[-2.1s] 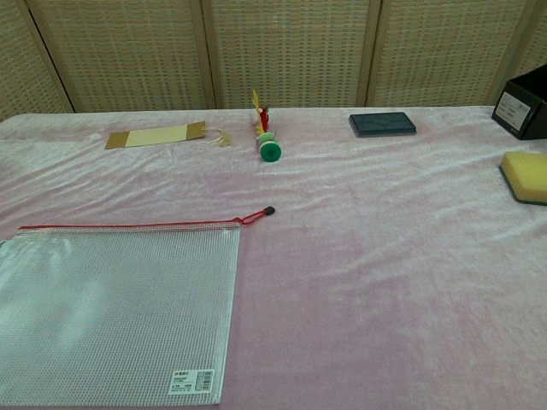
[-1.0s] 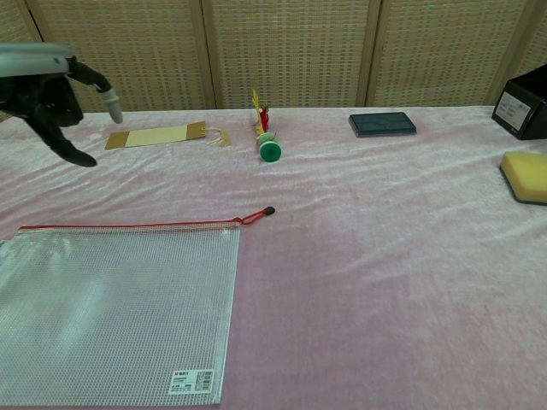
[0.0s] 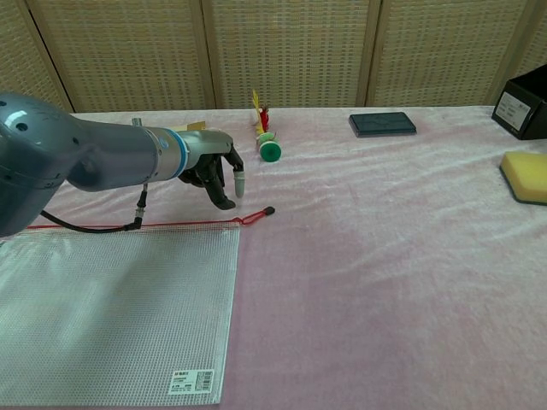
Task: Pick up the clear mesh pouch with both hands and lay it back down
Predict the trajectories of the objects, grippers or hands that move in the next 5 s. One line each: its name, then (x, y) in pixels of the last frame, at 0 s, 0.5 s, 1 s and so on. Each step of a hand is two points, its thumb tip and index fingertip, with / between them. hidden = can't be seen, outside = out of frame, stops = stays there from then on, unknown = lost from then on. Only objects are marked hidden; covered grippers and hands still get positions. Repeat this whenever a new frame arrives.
clear mesh pouch with red zipper: (103, 313) (103, 313) (103, 313) (103, 313) (103, 313) (118, 302) (190, 258) (231, 238) (243, 236) (254, 233) (259, 228)
left robot hand: (233, 206)/(240, 196) (248, 217)/(255, 208) (252, 221)/(257, 213) (252, 222)/(256, 216) (254, 209)/(256, 206) (257, 161)/(258, 159) (289, 83)/(292, 79) (320, 51)/(323, 46) (339, 52)/(342, 46) (345, 48)/(348, 43) (340, 53)/(343, 47)
right robot hand: outside outside outside outside outside outside (488, 187)/(445, 140) (435, 170)/(404, 137) (357, 148)/(344, 134) (328, 144)/(327, 134) (324, 128)/(326, 124)

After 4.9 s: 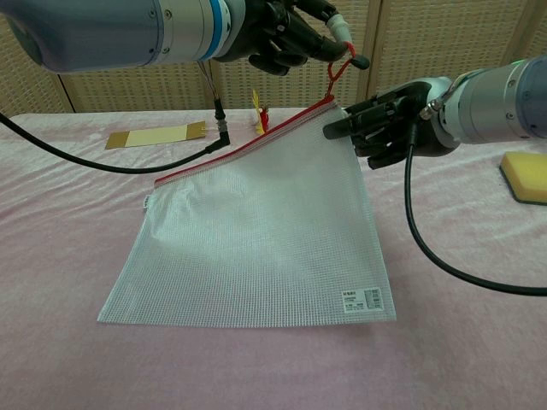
clear mesh pouch with red zipper: (259, 231) (261, 217) (278, 200) (322, 183) (340, 158) (354, 122) (365, 89) (374, 79) (375, 81) (398, 182) (398, 212)
left robot hand: (345, 50)/(349, 45) (318, 62)/(321, 56) (294, 69)/(297, 61) (286, 81)/(289, 71) (267, 89)/(270, 79) (215, 94)/(217, 87) (174, 93)/(175, 86) (163, 96)/(165, 90) (164, 99)/(165, 93) (143, 81)/(143, 35) outside
right robot hand: (325, 132)/(327, 128) (321, 112)/(324, 109) (320, 83)/(324, 81) (328, 53)/(332, 53) (338, 32)/(343, 32) outside outside outside outside (464, 6)/(462, 0) outside

